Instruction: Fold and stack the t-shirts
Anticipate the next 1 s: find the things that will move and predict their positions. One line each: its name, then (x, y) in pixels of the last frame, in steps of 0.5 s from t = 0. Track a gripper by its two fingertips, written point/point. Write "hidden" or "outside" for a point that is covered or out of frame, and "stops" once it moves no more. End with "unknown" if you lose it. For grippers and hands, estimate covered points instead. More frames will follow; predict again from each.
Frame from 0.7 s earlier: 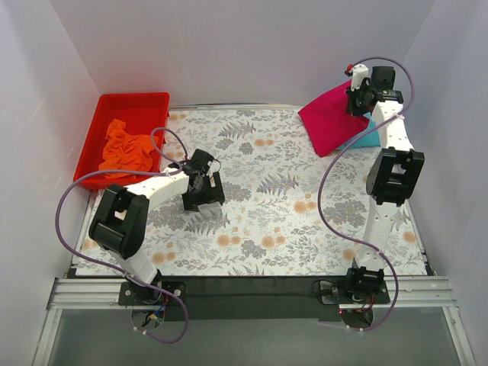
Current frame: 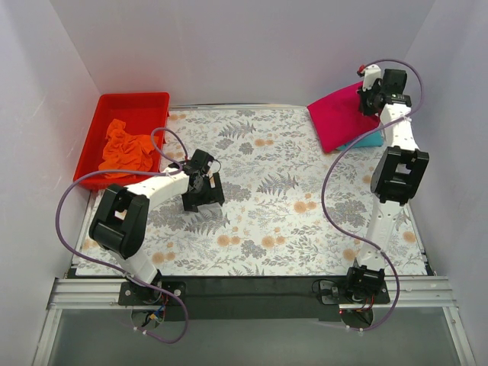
robot's left gripper: (198, 210)/(221, 205) (197, 212)/(220, 206) (196, 194)/(221, 187)
robot's right gripper: (360, 109)/(362, 108) (361, 124)/(374, 119) (366, 111)/(392, 108)

